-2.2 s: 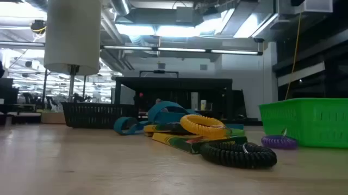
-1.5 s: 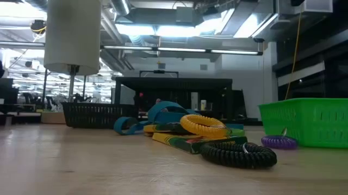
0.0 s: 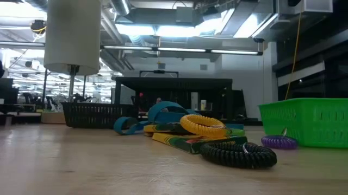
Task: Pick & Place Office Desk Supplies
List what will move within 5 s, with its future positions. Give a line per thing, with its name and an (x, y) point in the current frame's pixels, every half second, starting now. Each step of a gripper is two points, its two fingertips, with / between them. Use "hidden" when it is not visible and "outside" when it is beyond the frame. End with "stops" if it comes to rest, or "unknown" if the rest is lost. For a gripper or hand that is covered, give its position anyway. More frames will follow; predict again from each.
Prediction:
robot's left gripper: outside outside outside outside (117, 10)/(117, 10) (137, 32)/(136, 33) (150, 60)/(148, 61) (163, 84)/(164, 87) (165, 100)/(170, 102) (164, 106)/(170, 107) (159, 107)/(166, 109)
robot's right gripper: outside outside outside (235, 4)/(236, 5) (221, 16)/(222, 17) (216, 18)/(219, 21) (218, 8)/(220, 13) stops

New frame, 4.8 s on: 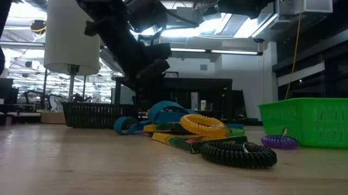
blue rubber band: (132, 126) (132, 126) (132, 126) (132, 126) (132, 126) (132, 126) (133, 126) (131, 120) (129, 87) (126, 47) (98, 53)
robot's left gripper: (161, 107)/(167, 108) (161, 105)/(166, 108) (165, 52)/(163, 51) (116, 97)/(107, 95) (128, 114)/(124, 116) (127, 117)/(122, 118) (127, 132)/(124, 135) (130, 129)/(129, 130) (151, 100)/(151, 100) (145, 29)/(145, 29) (112, 33)/(112, 33)

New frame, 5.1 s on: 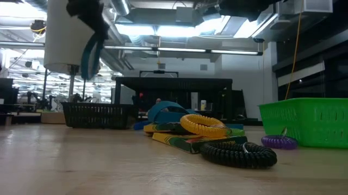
blue rubber band: (91, 56) (101, 86) (100, 95) (100, 107) (100, 117) stops
robot's left gripper: (109, 40)/(109, 40) (117, 68)/(117, 68) (117, 82)/(117, 82) (112, 86)/(112, 87) (104, 88)/(104, 90) (137, 73)/(137, 73) (160, 84)/(160, 80) (174, 99)/(176, 92) (169, 105)/(171, 98) (171, 105)/(172, 96) (171, 111)/(172, 105)

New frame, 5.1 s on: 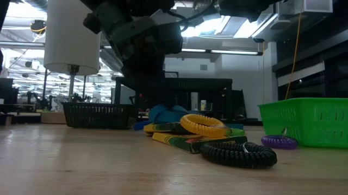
blue rubber band: (172, 115) (176, 101) (158, 66) (122, 67) (107, 86) (104, 98) (103, 104) (102, 109) (102, 114) stops
robot's left gripper: (173, 110)/(173, 106) (180, 81)/(180, 81) (156, 37)/(156, 37) (128, 45)/(128, 45) (107, 74)/(107, 74) (107, 83)/(107, 83) (109, 86)/(109, 86) (124, 78)/(125, 79) (155, 95)/(153, 92) (176, 111)/(175, 108) (173, 124)/(174, 124)

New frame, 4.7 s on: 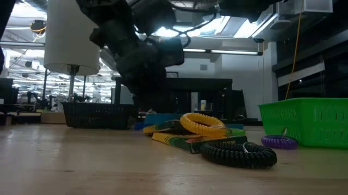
blue rubber band: (176, 120) (178, 120) (178, 121) (178, 121) (178, 121) (179, 119) (181, 108) (161, 91) (123, 79) (107, 90) (98, 101)
yellow spiral keychain: (203, 125) (205, 129) stops
robot's left gripper: (175, 123)/(174, 122) (182, 108)/(183, 106) (169, 110)/(172, 111) (168, 114)/(171, 115) (166, 119)/(169, 119) (164, 124)/(166, 125) (171, 117)/(171, 117) (159, 67)/(159, 67) (126, 54)/(126, 54) (109, 75)/(109, 75) (111, 93)/(111, 93)

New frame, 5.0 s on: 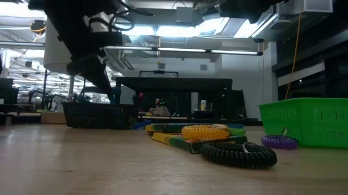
blue rubber band: (98, 101) (102, 105) (104, 108) (101, 112) stops
robot's left gripper: (111, 93)/(111, 93) (122, 99)/(122, 99) (114, 105)/(114, 105) (96, 112)/(96, 112) (99, 110)/(98, 111) (100, 108)/(97, 111) (100, 105)/(97, 109) (135, 73)/(133, 70) (176, 69)/(175, 66) (199, 101)/(200, 103) (193, 118)/(195, 123)

